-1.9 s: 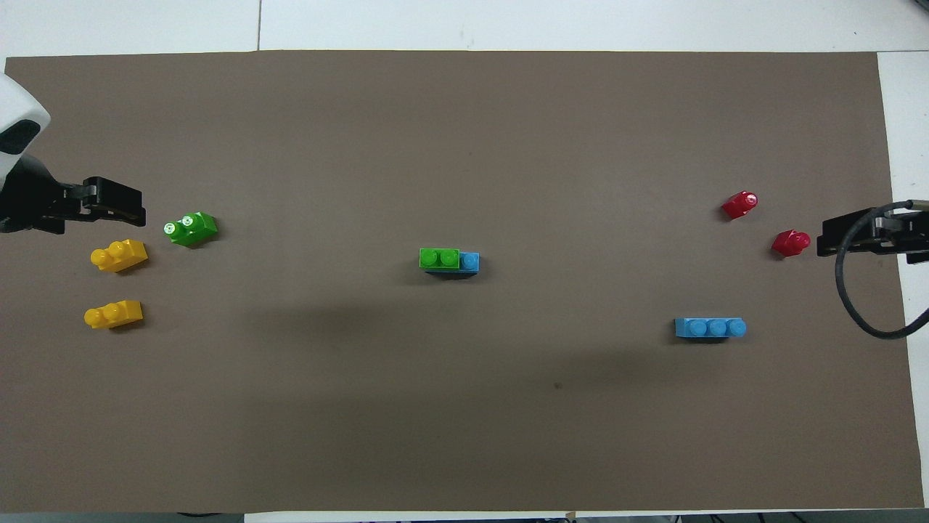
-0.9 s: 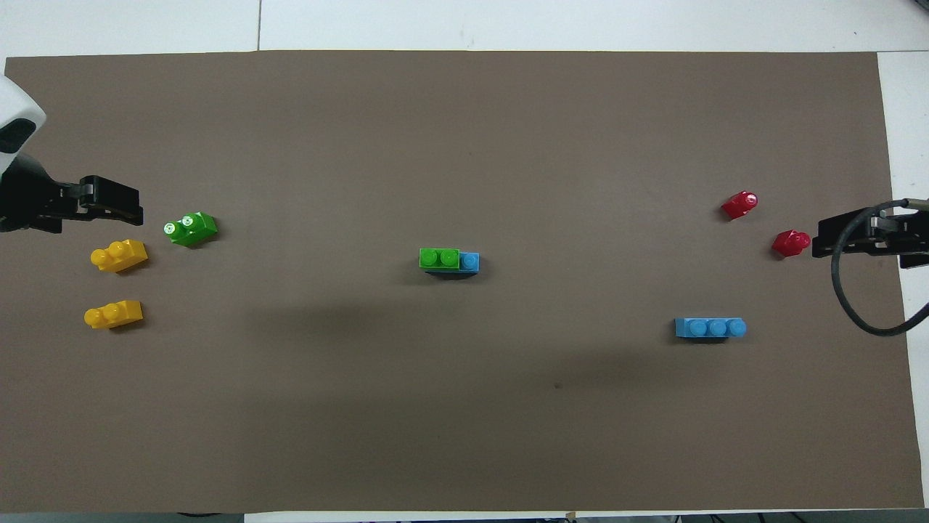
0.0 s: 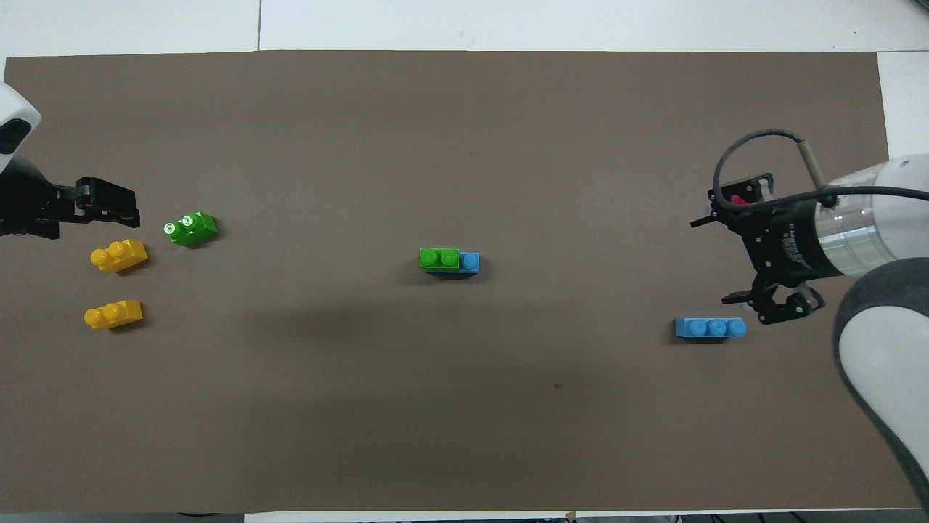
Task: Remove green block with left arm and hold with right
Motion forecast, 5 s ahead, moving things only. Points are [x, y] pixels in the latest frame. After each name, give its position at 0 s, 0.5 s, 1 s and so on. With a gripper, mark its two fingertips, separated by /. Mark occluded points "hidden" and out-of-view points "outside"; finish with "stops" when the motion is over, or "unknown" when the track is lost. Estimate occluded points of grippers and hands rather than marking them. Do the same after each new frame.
robot's left gripper: [131, 218]/[55, 229] [140, 222]/[64, 235] [175, 233]/[104, 254] [215, 228]/[152, 264] [234, 224]/[186, 276] [271, 220]/[245, 280] [304, 211]/[291, 272] [347, 213]/[345, 274] [391, 217]/[396, 275] [418, 228]/[426, 281] [421, 228]/[430, 281]
robot's right gripper: [721, 294]/[692, 225] [615, 283]/[605, 216] [555, 286]/[550, 226] [525, 298]/[523, 241] [500, 292]/[503, 236] [487, 291]/[490, 238] [483, 282]/[487, 231] [468, 286]/[471, 235] [463, 286]/[466, 236] [467, 280]/[469, 239] [465, 267]/[466, 249]

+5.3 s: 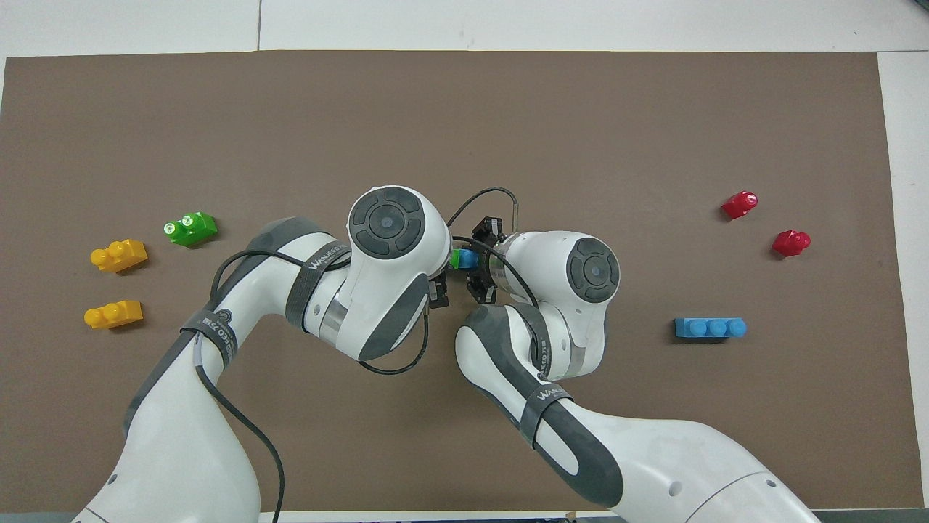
green block: [440, 259] hidden hidden hidden [325, 252] [232, 259] [181, 275] [199, 288] [210, 303] stops
long blue block: [450, 260] [450, 259] [449, 258] [450, 253] [475, 238] [567, 225] [666, 234] [674, 247] stops
robot's left gripper: [430, 231]/[439, 284] [442, 241]/[450, 289] [443, 243]/[446, 265] [426, 246]/[428, 267] [327, 233]/[323, 256] [224, 246]/[209, 264] [189, 260]/[167, 268] [207, 284]/[186, 289] [218, 302]/[199, 308] [208, 280]/[155, 299] [165, 251]/[102, 271]
robot's right gripper: [465, 266]/[466, 248] [464, 265]/[466, 247] [464, 266]/[466, 248] [463, 266]/[465, 248] [481, 246]/[482, 228] [583, 228]/[581, 209] [683, 246]/[681, 227] [683, 257]/[682, 239] [684, 263]/[680, 236] [696, 263]/[688, 215] [759, 249]/[741, 194]

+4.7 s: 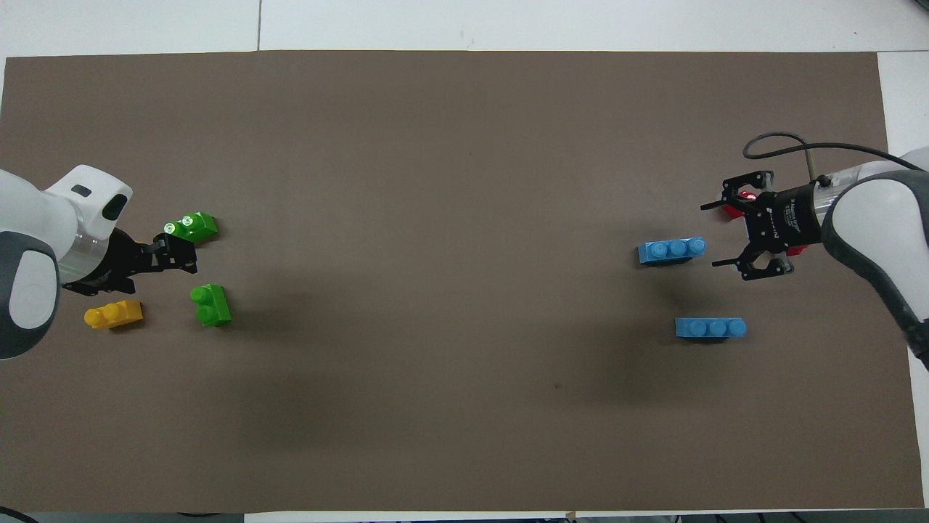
robot's left gripper: [190, 265]/[132, 285] [149, 243]/[82, 264] [133, 250]/[62, 272] [132, 248]/[60, 269] [147, 228]/[72, 244] [137, 233]/[61, 250] [134, 234]/[56, 251] [133, 234]/[56, 251] [133, 232]/[54, 249] [124, 233]/[43, 249] [121, 233]/[40, 249]
robot's right gripper: [714, 261]/[704, 210] [797, 238]/[764, 183] [889, 214]/[823, 191] [916, 223]/[835, 214] outside/[846, 216] [928, 227]/[845, 219] stops

